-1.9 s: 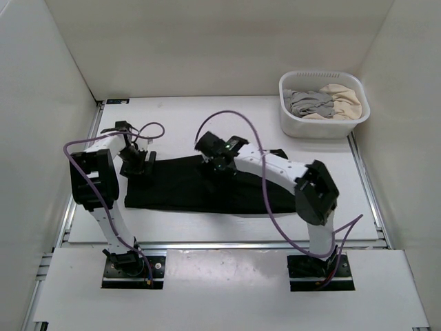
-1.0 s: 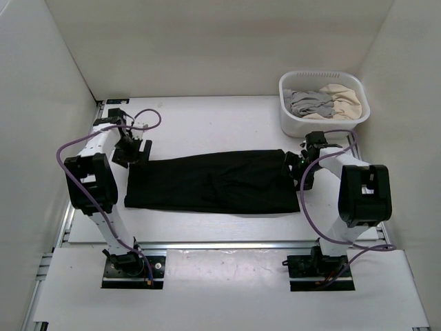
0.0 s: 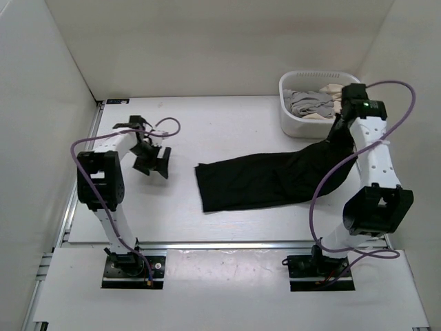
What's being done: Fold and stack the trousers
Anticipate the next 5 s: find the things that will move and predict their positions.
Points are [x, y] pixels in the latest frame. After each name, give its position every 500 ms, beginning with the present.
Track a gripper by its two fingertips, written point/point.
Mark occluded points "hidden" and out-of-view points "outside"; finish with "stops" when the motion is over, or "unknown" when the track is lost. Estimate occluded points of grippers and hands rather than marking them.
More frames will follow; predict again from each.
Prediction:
black trousers: [277, 177] [255, 182] [248, 184] [247, 184] [247, 184] [245, 183] [238, 174] stops
robot's left gripper: [151, 174]/[167, 177] [189, 174]/[201, 176] [199, 176]/[210, 175] [173, 155]/[187, 160] [221, 158]/[226, 175] [226, 167]/[228, 178] [207, 149]/[207, 149] [190, 147]/[204, 151] [202, 181]/[212, 194] [202, 191]/[207, 198] [200, 195]/[208, 208]
robot's right gripper: [331, 150]/[331, 150] [239, 166]/[239, 166] [227, 175]/[232, 174] [200, 180]/[219, 168] [275, 172]/[297, 179] [271, 193]/[285, 201] [278, 202]/[278, 202] [273, 195]/[288, 203] [278, 163]/[293, 171] [280, 163]/[280, 163] [275, 151]/[279, 154]

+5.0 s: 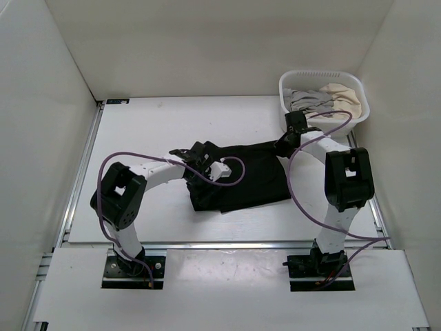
black trousers: [239, 177] [238, 177] [238, 177] [228, 182] [227, 183] [227, 183] [227, 183] [232, 185] stops
robot's left gripper: [200, 195]/[208, 207] [200, 139]/[212, 151] [200, 148]/[206, 152] [193, 159]/[193, 159] [189, 159]/[190, 159] [189, 158]/[190, 158] [189, 159]/[189, 159] [189, 162]/[189, 162] [180, 148]/[194, 155] [150, 127]/[168, 134] [124, 161]/[145, 164]
robot's right gripper: [276, 152]/[277, 153] [269, 145]/[286, 156] [271, 184]/[287, 192] [265, 197]/[269, 200] [274, 139]/[291, 141] [257, 160]/[272, 158] [259, 156]/[261, 156] [266, 156]/[266, 156] [260, 146]/[276, 157] [273, 156]/[294, 164] [291, 188]/[291, 188]

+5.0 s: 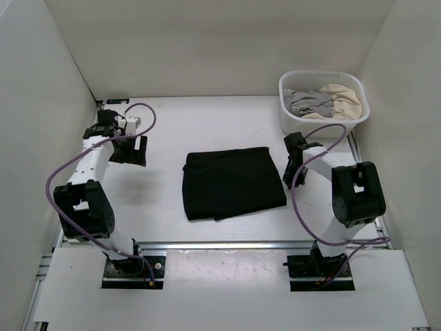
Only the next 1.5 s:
robot's left gripper: [124, 162]/[144, 164] [115, 162]/[136, 162] [108, 161]/[130, 161] [97, 161]/[121, 159]
robot's right gripper: [290, 187]/[290, 187] [273, 197]/[273, 197] [313, 171]/[336, 182] [331, 154]/[356, 167]

